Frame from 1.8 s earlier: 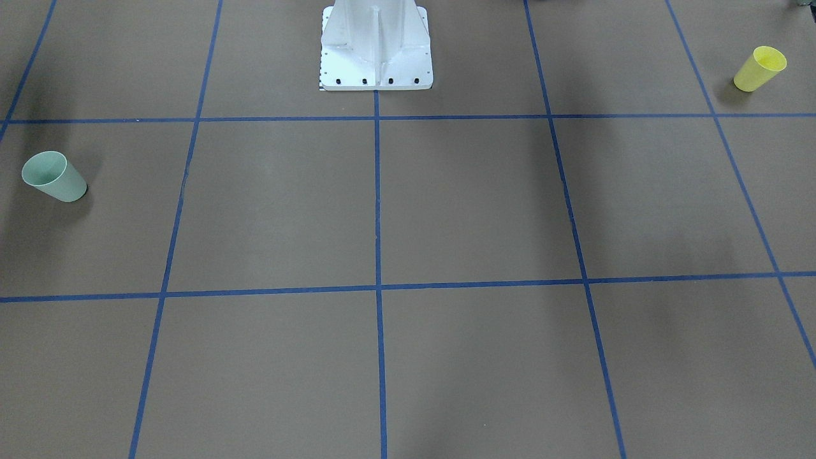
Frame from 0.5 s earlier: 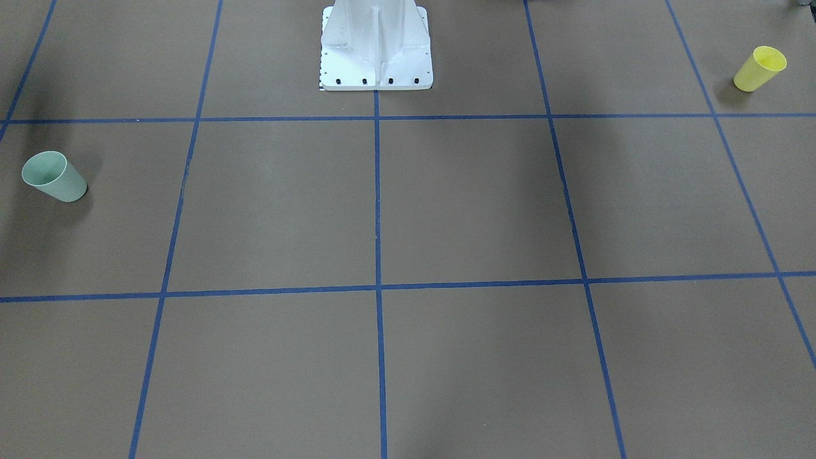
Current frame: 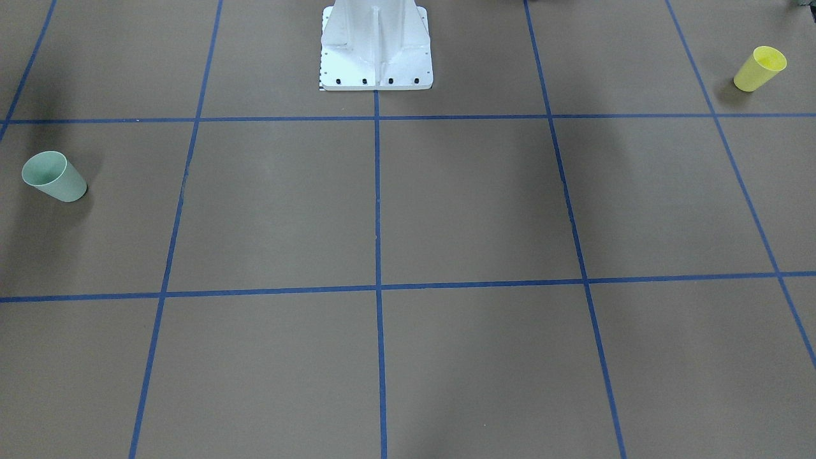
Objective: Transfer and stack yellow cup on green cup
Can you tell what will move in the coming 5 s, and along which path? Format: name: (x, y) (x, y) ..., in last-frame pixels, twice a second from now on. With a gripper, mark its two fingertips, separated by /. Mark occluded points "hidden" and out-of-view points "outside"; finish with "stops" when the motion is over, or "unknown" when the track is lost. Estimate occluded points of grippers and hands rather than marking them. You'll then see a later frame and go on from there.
robot's left gripper: outside outside outside outside outside outside outside outside (809, 60)/outside (775, 45)/(802, 73) (755, 44)/(785, 68)

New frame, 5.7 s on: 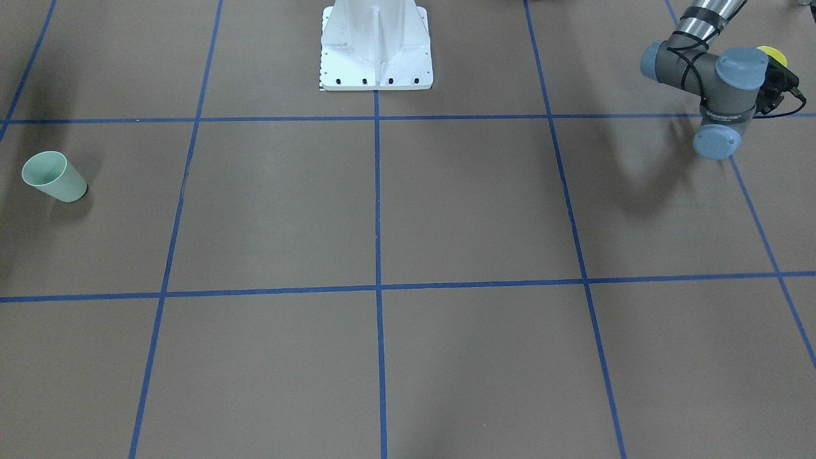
robot's left gripper: (742, 57)/(771, 81) (739, 65)/(769, 88) (737, 67)/(769, 87) (745, 61)/(778, 78) (753, 56)/(787, 72) (755, 55)/(786, 73) (763, 55)/(784, 70) (791, 50)/(809, 70) outside outside outside

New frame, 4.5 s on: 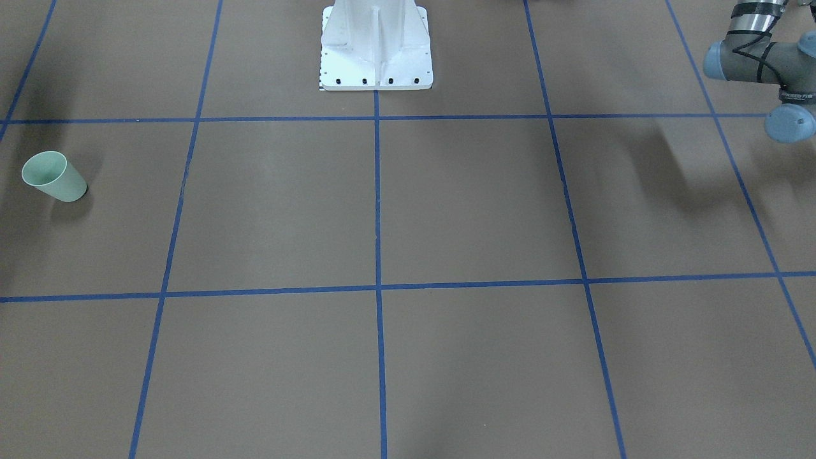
robot's left gripper: outside outside outside outside outside outside outside outside outside (798, 209)/(760, 190) (741, 184)/(710, 153)

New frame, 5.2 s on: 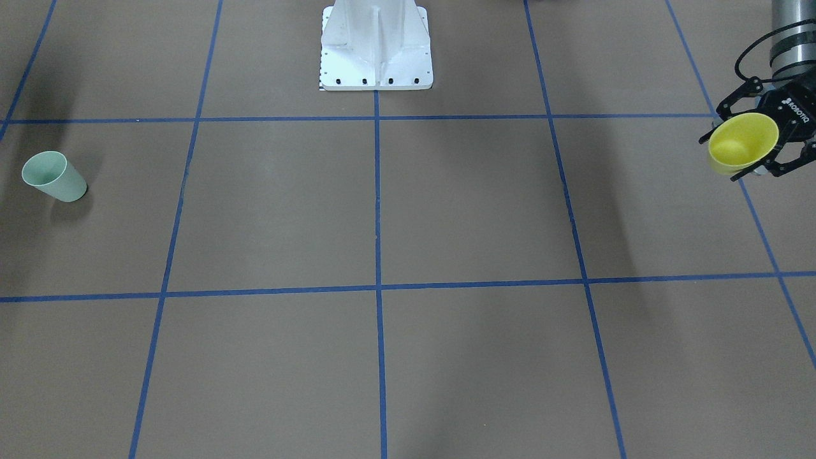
yellow cup: (741, 143) (640, 129) (543, 118) (492, 129) (457, 139) (438, 148) (419, 157) (409, 151) (407, 148) stops
robot's left gripper: (728, 179)/(699, 146) (620, 157)/(605, 122) (522, 145)/(515, 110) (464, 159)/(457, 122) (441, 170)/(432, 133) (417, 180)/(408, 142) (410, 187)/(402, 152) (399, 180)/(394, 146) (396, 175)/(391, 142) stops
robot's right gripper: outside outside outside outside (99, 153)/(54, 175) (236, 144)/(189, 165) (322, 126)/(271, 144) (371, 119)/(319, 134) (404, 130)/(352, 141) (408, 138)/(356, 147) (404, 143)/(355, 151)

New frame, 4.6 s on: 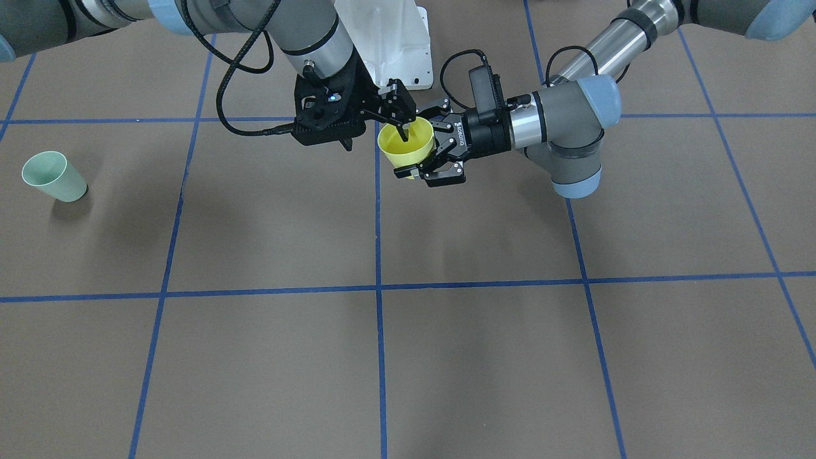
yellow cup: (405, 144) (406, 141) (405, 139) (392, 141) (378, 143) (335, 161) (246, 204) (169, 223) (106, 216) (43, 208) (13, 199)
robot's left gripper: (396, 173)/(391, 139) (396, 172)/(392, 139) (393, 165)/(390, 132) (395, 164)/(391, 124) (399, 174)/(392, 129) (400, 177)/(392, 132) (402, 181)/(393, 136) (425, 212)/(409, 166) (495, 273)/(463, 227) (596, 310)/(552, 273) (707, 308)/(655, 285)
robot's right gripper: (407, 139)/(356, 148) (403, 144)/(359, 152) (391, 148)/(384, 149) (384, 151)/(381, 151) (376, 143)/(374, 144) (335, 161)/(333, 161) (247, 208)/(245, 208) (125, 236)/(123, 236) (53, 233)/(50, 233) (12, 215)/(9, 215) outside

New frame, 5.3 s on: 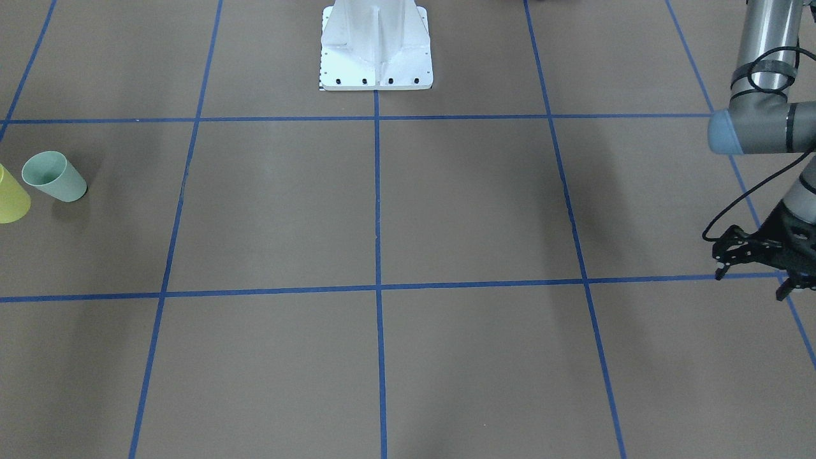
yellow cup: (1, 193) (1, 191) (0, 189) (0, 183) (0, 166) (7, 159) (17, 156) (27, 153) (35, 159) (42, 166) (47, 171)
robot's left gripper: (777, 296)/(721, 277) outside/(802, 246) outside outside outside stops
robot's right gripper: outside outside outside outside outside outside outside (7, 157)/(5, 157) (7, 157)/(3, 157) (15, 156)/outside (8, 158)/outside

